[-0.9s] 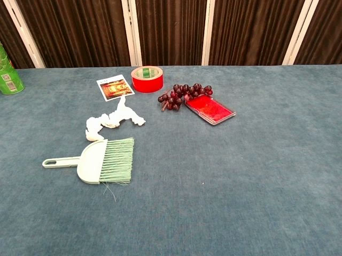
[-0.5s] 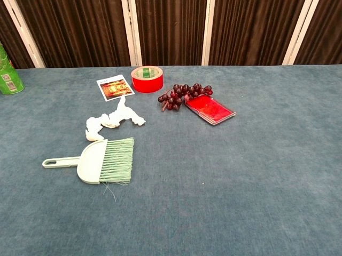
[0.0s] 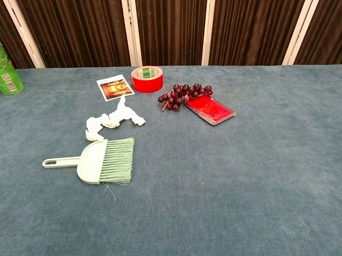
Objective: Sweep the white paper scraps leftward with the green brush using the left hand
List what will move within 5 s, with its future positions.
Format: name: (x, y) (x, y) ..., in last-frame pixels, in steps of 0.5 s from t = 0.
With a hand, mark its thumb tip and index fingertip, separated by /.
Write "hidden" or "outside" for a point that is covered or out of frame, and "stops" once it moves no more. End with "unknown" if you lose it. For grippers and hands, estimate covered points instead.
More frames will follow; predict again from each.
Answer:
green hand brush: (96, 162) (96, 162) (96, 162) (96, 161) (103, 154) (131, 125) (134, 114) (68, 102) (47, 83) (105, 100) (90, 112)
long white paper scrap: (128, 113) (128, 113) (128, 113) (128, 113) (128, 113) (128, 113) (124, 111) (104, 104) (92, 95) (92, 91) (92, 91)
crumpled white paper scrap: (94, 135) (94, 135) (94, 135) (94, 135) (94, 135) (94, 135) (92, 136) (82, 140) (74, 143) stops
crumpled white paper scrap: (110, 121) (110, 121) (110, 121) (110, 121) (110, 121) (110, 121) (109, 120) (106, 119) (105, 119) (105, 120) (100, 116)
left robot hand with orange fingertips: outside (38, 161)/(46, 145) (51, 166)/(59, 151) (62, 170)/(68, 157) (69, 155)/(74, 146) (96, 111)/(102, 104) (118, 102)/(121, 97) outside (30, 63)/(35, 56) (73, 90)/(78, 83) (57, 104)/(62, 98)

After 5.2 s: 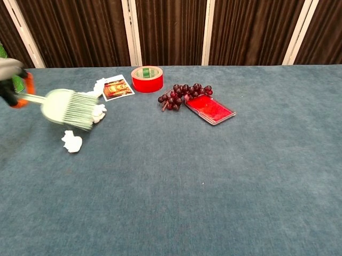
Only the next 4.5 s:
green hand brush: (62, 107) (29, 84) (78, 112) (60, 122) (32, 97) (44, 80) (56, 99) (33, 108) (27, 113) (70, 137)
crumpled white paper scrap: (72, 142) (72, 142) (72, 142) hidden (49, 133) (46, 132) (45, 132) (39, 130) (26, 129) (18, 129)
small white paper ball: hidden (81, 123) (81, 123) hidden (72, 111) (77, 107) hidden (69, 106) (55, 107) (54, 107)
crumpled white paper scrap: (96, 113) (50, 114) (57, 112) (58, 111) hidden (58, 111) (58, 111) hidden hidden (28, 115)
left robot hand with orange fingertips: (28, 101)/(32, 95) outside (43, 98)/(49, 92) (48, 118)/(54, 112) outside (9, 68)/(13, 62) (22, 88)/(26, 82) (14, 100)/(19, 93) outside (38, 137)/(45, 125)

